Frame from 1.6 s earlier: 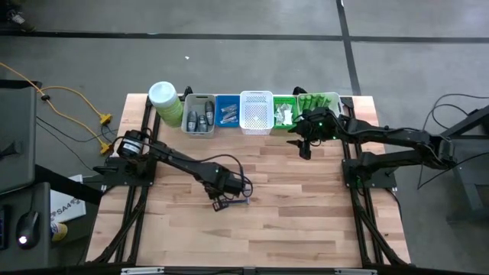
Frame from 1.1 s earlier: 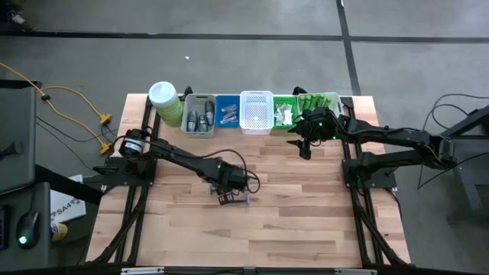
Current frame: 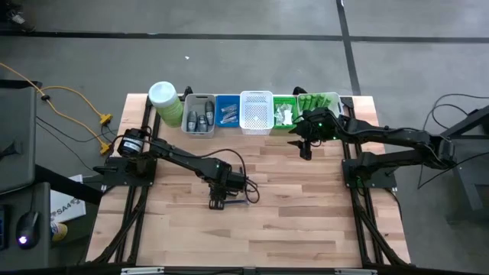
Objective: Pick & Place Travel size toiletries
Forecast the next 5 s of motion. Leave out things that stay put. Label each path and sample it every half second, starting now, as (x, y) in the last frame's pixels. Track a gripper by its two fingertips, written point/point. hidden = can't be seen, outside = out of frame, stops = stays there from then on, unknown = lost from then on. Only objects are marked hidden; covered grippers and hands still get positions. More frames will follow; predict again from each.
robot's left gripper: (222, 187)/(221, 195) (222, 188)/(221, 195) (219, 193)/(218, 194) (227, 184)/(227, 185) (244, 143)/(244, 144) (255, 110)/(255, 110) (258, 110)/(259, 110) (256, 109)/(259, 112) (251, 107)/(255, 112) (242, 132)/(243, 140) (241, 169)/(237, 175)

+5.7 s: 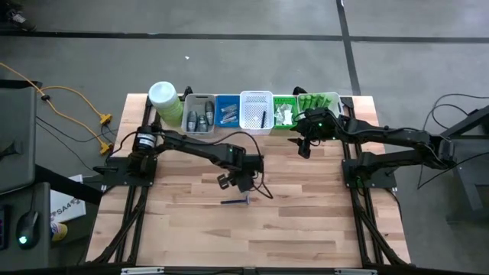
robot's left gripper: (248, 178)/(241, 181) (250, 182)/(243, 185) (246, 187)/(240, 191) (246, 184)/(244, 186) (249, 179)/(248, 180) (258, 140)/(258, 141) (259, 106)/(260, 107) (257, 105)/(260, 108) (243, 118)/(245, 123) (234, 162)/(234, 168) (234, 190)/(233, 196)
robot's right gripper: (288, 139)/(290, 130) (288, 139)/(290, 130) (288, 139)/(290, 130) (288, 139)/(290, 130) (288, 140)/(290, 131) (292, 130)/(296, 122) (297, 122)/(302, 114) stops

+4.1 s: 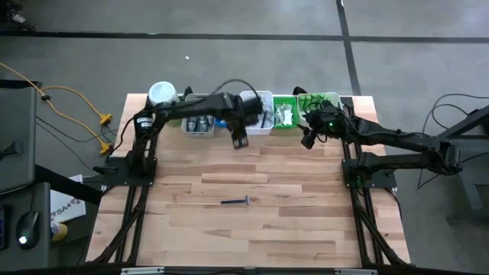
dark blue disposable razor: (236, 201) hidden hidden hidden hidden hidden hidden hidden (260, 109) (257, 106) (260, 116)
robot's left gripper: (240, 128)/(241, 133) (231, 169)/(231, 175) (236, 194)/(235, 200) (236, 196)/(236, 202) (236, 196)/(236, 202) (234, 197)/(234, 203) (231, 202)/(231, 202) (248, 169)/(248, 170) (259, 114)/(260, 115) (257, 107)/(259, 109) (257, 113)/(259, 116)

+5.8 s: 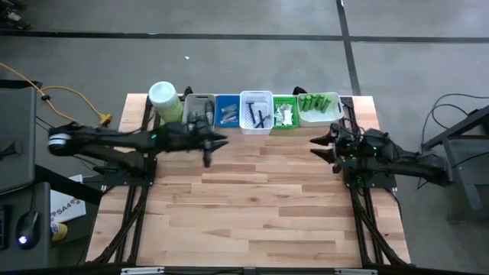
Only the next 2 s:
robot's left gripper: (230, 136)/(231, 140) (202, 143)/(203, 147) (194, 145)/(195, 149) (194, 149)/(195, 153) (195, 158)/(195, 163)

